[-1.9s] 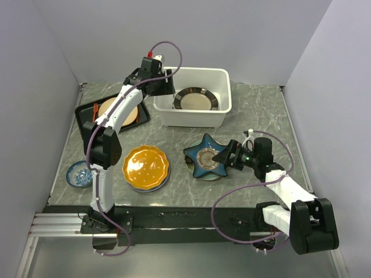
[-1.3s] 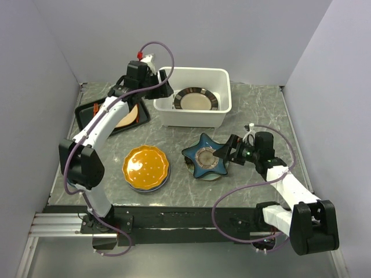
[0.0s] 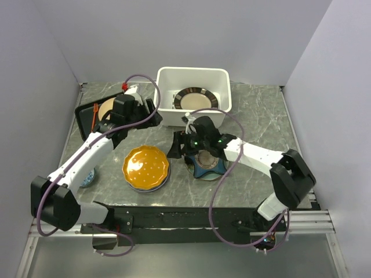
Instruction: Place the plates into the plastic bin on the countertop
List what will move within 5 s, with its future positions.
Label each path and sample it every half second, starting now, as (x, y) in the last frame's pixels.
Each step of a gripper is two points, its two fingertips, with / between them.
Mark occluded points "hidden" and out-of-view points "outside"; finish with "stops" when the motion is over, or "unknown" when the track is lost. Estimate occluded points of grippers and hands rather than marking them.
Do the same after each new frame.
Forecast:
orange dotted plate: (146, 167) (146, 167) (146, 167) (147, 166) (149, 165) (151, 163) (157, 160) (160, 157) (168, 151) (178, 144) (187, 137)
robot's left gripper: (147, 120)/(162, 118) (144, 128)/(159, 125) (147, 133)/(162, 130) (149, 133)/(163, 130) (142, 132)/(157, 129) (143, 134)/(157, 130) (143, 132)/(157, 128) (135, 132)/(150, 128) (132, 134)/(148, 130) (142, 133)/(157, 129) (158, 129)/(169, 128)
robot's right gripper: (168, 156)/(180, 153) (166, 157)/(177, 155) (163, 162)/(173, 159) (166, 163)/(167, 162) (166, 163)/(166, 163) (171, 159)/(171, 159) (178, 155)/(179, 155) (180, 153)/(180, 153) (190, 139)/(190, 139) (199, 141)/(199, 141) (211, 135)/(211, 135)

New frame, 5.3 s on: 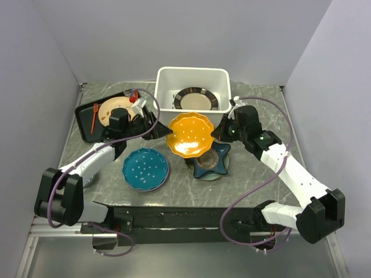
orange dotted plate: (190, 135) (186, 137) (184, 137) (186, 138) (188, 138) (185, 131) (183, 123) (187, 114) (189, 105) (191, 96) (192, 89)
robot's left gripper: (164, 132)/(172, 131) (167, 137)/(172, 136) (166, 136)/(166, 136) (169, 140)/(170, 140) (173, 135)/(173, 135) (167, 127)/(168, 127) (165, 120)/(166, 119) (169, 112)/(170, 112) (172, 99)/(172, 99) (173, 93)/(173, 93) (175, 87)/(175, 86)
robot's right gripper: (213, 134)/(213, 134) (208, 134)/(208, 134) (205, 134)/(205, 134) (199, 125)/(209, 126) (207, 129)/(222, 132) (206, 131)/(221, 132) (204, 132)/(219, 133) (210, 139)/(225, 140) (211, 142)/(226, 143) (207, 146)/(222, 147) (207, 146)/(221, 147)

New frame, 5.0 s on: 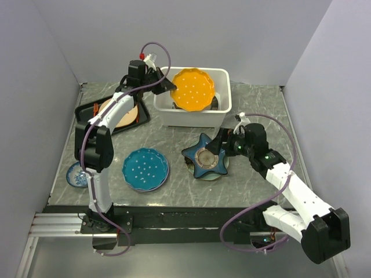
orange dotted plate: (192, 89) (192, 87) (192, 87) (191, 91) (192, 94) (193, 97) (193, 97) (193, 99) stops
robot's left gripper: (175, 87)/(175, 87) (175, 87)/(175, 86) (175, 85)/(175, 85) (174, 90)/(175, 90) (176, 93)/(177, 93) (177, 96)/(178, 96) (177, 96)/(178, 96) (175, 97)/(180, 95) (172, 95)/(181, 93) (171, 89)/(181, 86) (170, 96)/(180, 94)
robot's right gripper: (206, 146)/(221, 147) (209, 150)/(224, 151) (209, 150)/(224, 151) (208, 151)/(222, 152) (206, 151)/(221, 152) (206, 151)/(221, 152) (206, 152)/(221, 153) (206, 153)/(220, 154) (203, 154)/(217, 154) (204, 152)/(218, 153) (206, 151)/(220, 152)

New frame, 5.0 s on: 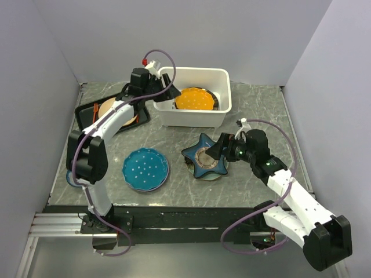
blue dotted plate: (146, 169) (146, 169) (146, 169) (146, 169) (145, 169) (145, 169) (148, 166) (150, 163) (152, 162) (155, 159) (152, 156)
purple plate: (147, 171) (147, 171) (147, 171) (147, 171) (147, 171) (148, 170) (150, 168) (152, 164) (153, 163) (156, 160) (155, 156)
robot's left gripper: (170, 96)/(180, 93) (160, 103)/(172, 101) (151, 117)/(164, 114) (143, 137)/(155, 133) (133, 145)/(146, 139) (131, 149)/(143, 142) (129, 155)/(141, 148) (128, 156)/(139, 150) (128, 159)/(136, 155) (135, 159)/(136, 159) (133, 161)/(133, 160)
robot's right gripper: (206, 151)/(220, 152) (186, 156)/(200, 153) (171, 158)/(185, 154) (166, 160)/(178, 156) (162, 162)/(171, 159) (164, 162)/(166, 162) (167, 160)/(169, 159) (171, 156)/(173, 155) (172, 155)/(174, 155) (175, 152)/(177, 151) (172, 153)/(185, 150)

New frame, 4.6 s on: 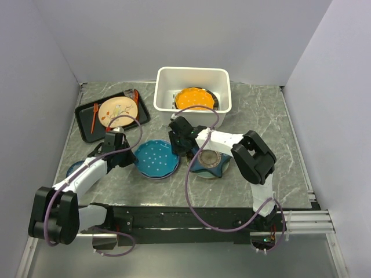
blue dotted plate: (157, 159) (151, 155) (149, 153) (149, 151) (152, 150) (154, 147) (162, 150) (175, 155) (180, 151) (179, 140) (178, 127)
robot's left gripper: (135, 160)/(136, 160) (131, 161)/(132, 161) (128, 159)/(128, 159) (129, 157)/(129, 157) (134, 155)/(134, 154) (135, 153)/(135, 153) (135, 142)/(141, 138) (139, 138)/(150, 132) (140, 138)/(153, 132) (132, 136)/(147, 128) (133, 138)/(148, 130)
robot's right gripper: (173, 152)/(180, 151) (171, 152)/(185, 149) (168, 151)/(180, 149) (165, 152)/(176, 151) (166, 150)/(175, 150) (169, 146)/(171, 147) (178, 153)/(181, 154) (188, 154)/(191, 154) (195, 152)/(198, 152) (192, 139)/(195, 139) (193, 131)/(197, 131)

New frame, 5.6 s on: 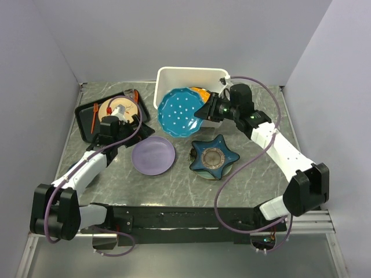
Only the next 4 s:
blue dotted plate: (181, 112) (182, 92) (186, 84) (186, 82) (185, 90) (185, 95) (185, 97) stops
robot's left gripper: (140, 138)/(154, 130) (140, 142)/(153, 135) (140, 147)/(154, 139) stops
robot's right gripper: (195, 114)/(198, 114) (195, 96)/(198, 97) (199, 85)/(202, 86) (197, 86)/(200, 87) (196, 93)/(199, 95) (196, 96)/(199, 98) (196, 99)/(199, 101) (201, 98)/(207, 102) (200, 92)/(211, 98)

